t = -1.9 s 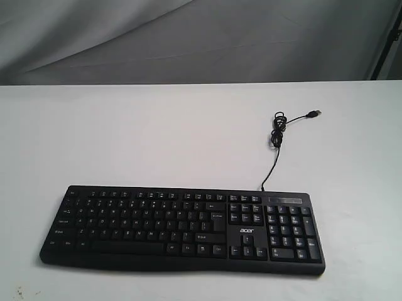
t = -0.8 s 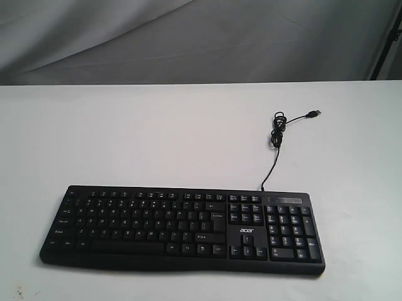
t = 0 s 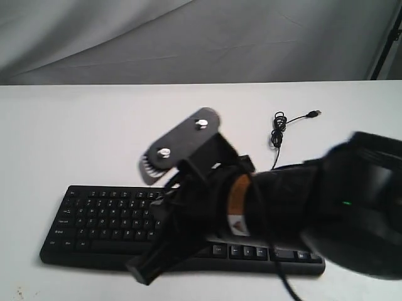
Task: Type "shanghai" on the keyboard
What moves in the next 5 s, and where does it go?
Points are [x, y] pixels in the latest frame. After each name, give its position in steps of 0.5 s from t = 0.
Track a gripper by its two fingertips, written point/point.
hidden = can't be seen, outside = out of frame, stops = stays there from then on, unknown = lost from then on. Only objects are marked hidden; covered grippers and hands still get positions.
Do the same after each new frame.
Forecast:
robot's right gripper: [159, 209]/[159, 209] [88, 196]/[88, 196] [74, 205]/[74, 205] [80, 212]/[80, 212] [81, 214]/[81, 214] [84, 214]/[84, 214] [85, 218]/[85, 218] [119, 209]/[119, 209] [132, 216]/[132, 216] [132, 217]/[132, 217] [130, 223]/[130, 223]

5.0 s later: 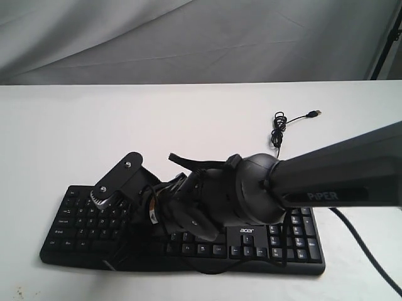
robot's right gripper: [130, 223]/[130, 223] [133, 220]/[133, 220] [134, 220]/[134, 220] [83, 207]/[83, 207] [72, 218]/[72, 218] [74, 221]/[74, 221] [87, 210]/[87, 210] [135, 225]/[135, 225] [134, 229]/[134, 229] [135, 230]/[135, 230] [132, 224]/[132, 224]

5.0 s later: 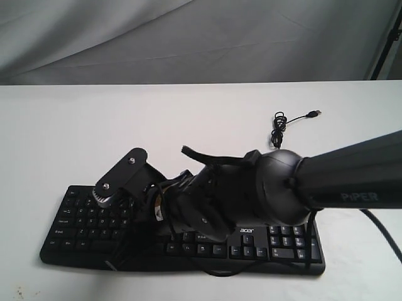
robot's right gripper: [132, 224]/[132, 224] [122, 219]/[122, 219] [119, 217]/[119, 217] [116, 211]/[116, 211] [131, 215]/[131, 215] [132, 219]/[132, 219] [97, 202]/[97, 202] [72, 215]/[72, 215] [72, 216]/[72, 216] [74, 220]/[74, 220] [95, 199]/[95, 199]

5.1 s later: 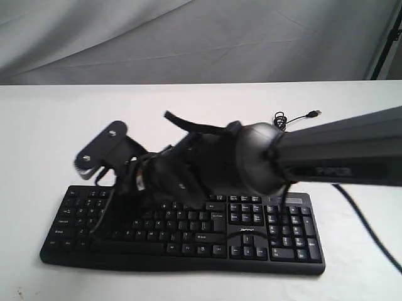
robot's right gripper: [117, 197]/[117, 197] [151, 206]/[151, 206] [154, 204]/[154, 204] [154, 207]/[154, 207] [172, 198]/[172, 198] [240, 220]/[240, 220] [329, 200]/[329, 200] outside outside stops

